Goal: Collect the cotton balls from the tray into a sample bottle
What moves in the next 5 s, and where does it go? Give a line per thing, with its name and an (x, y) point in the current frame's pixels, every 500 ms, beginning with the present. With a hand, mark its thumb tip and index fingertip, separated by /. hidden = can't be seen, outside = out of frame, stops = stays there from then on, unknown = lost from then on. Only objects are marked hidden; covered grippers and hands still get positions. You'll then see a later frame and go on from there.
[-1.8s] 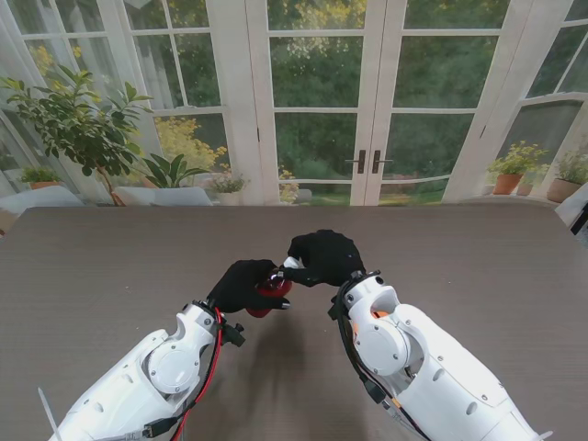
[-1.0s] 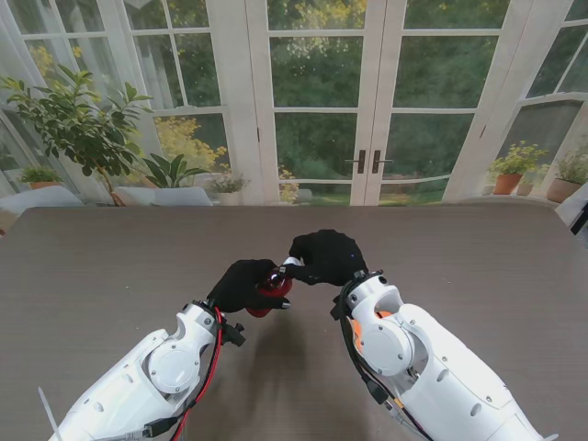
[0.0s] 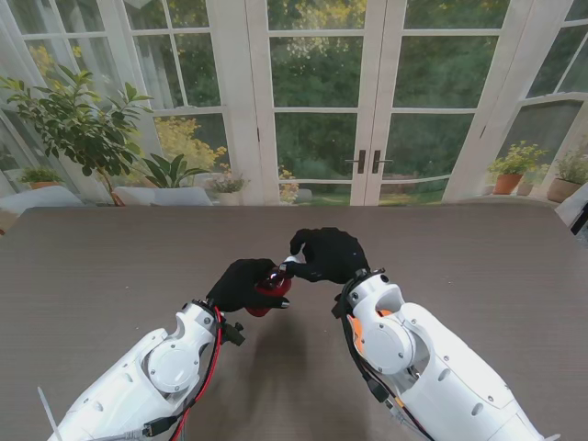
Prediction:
right black-gloved robot hand: (281, 266)/(293, 253) (291, 273)/(288, 251) (293, 277)/(286, 254) (293, 275)/(289, 258) (290, 272)/(294, 259) (288, 268)/(297, 259) (287, 260)/(297, 257) (289, 262)/(293, 254) (300, 273)/(291, 255) stops

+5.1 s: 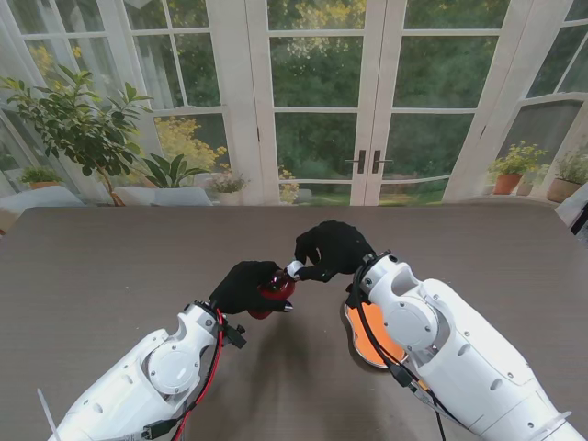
right black-gloved robot hand: (295, 275)/(300, 263) (284, 270)/(300, 262) (286, 261)/(298, 255) (300, 276)/(291, 256) (299, 278)/(291, 261) (293, 279)/(297, 263) (282, 266)/(300, 263) (287, 260)/(297, 257) (298, 279)/(290, 259) (297, 281)/(292, 262) (293, 279)/(296, 264)

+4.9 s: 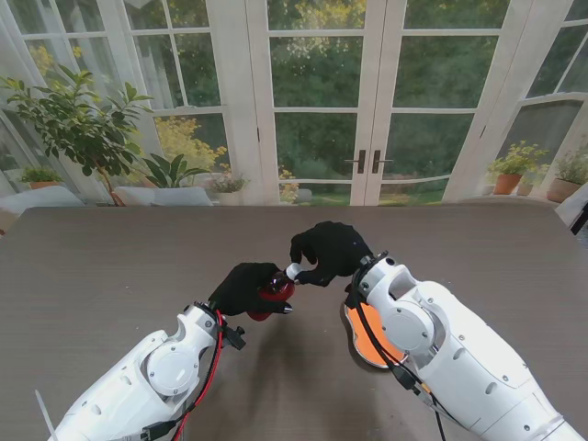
right black-gloved robot hand: (295, 280)/(296, 264) (282, 274)/(299, 266) (281, 263)/(298, 261) (293, 278)/(292, 261) (300, 285)/(293, 264) (296, 283)/(295, 265) (284, 277)/(298, 266) (280, 267)/(298, 265) (284, 273)/(292, 263) (297, 286)/(290, 267) (295, 284)/(295, 267)

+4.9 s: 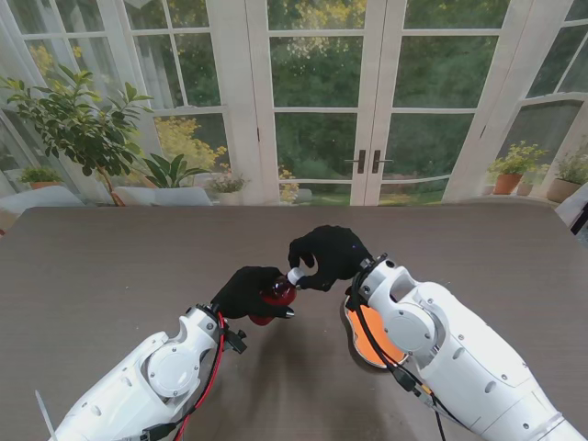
right black-gloved robot hand: (297, 286)/(294, 267) (288, 277)/(298, 267) (283, 268)/(302, 265) (285, 265)/(296, 259) (286, 283)/(287, 259) (290, 287)/(290, 265) (288, 287)/(289, 264) (284, 288)/(286, 261) stops

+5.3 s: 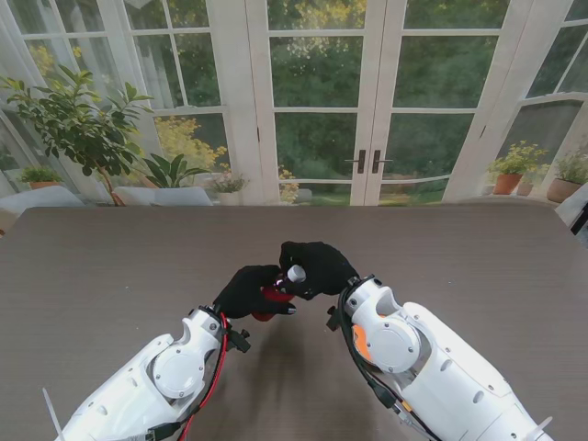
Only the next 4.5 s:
red translucent sample bottle: (275, 297) (277, 295) (288, 300) (300, 305) (306, 309) stops
white bottle cap: (296, 274) (297, 272) (302, 276) (305, 281) (306, 285) stops
left black-gloved robot hand: (295, 311)/(284, 270) (292, 301)/(285, 264) (285, 296)/(282, 263) (278, 298)/(275, 267) (277, 299)/(273, 269) (276, 300)/(272, 270) (276, 300)/(272, 271) (277, 300)/(273, 272) (273, 298)/(271, 270) (268, 293)/(265, 265)
right black-gloved robot hand: (281, 289)/(284, 272) (285, 287)/(286, 270) (290, 291)/(293, 275) (298, 295)/(297, 280) (301, 300)/(298, 283) (301, 300)/(297, 283) (300, 301)/(296, 282) (297, 297)/(296, 273) (306, 280)/(307, 256) (326, 256)/(328, 236)

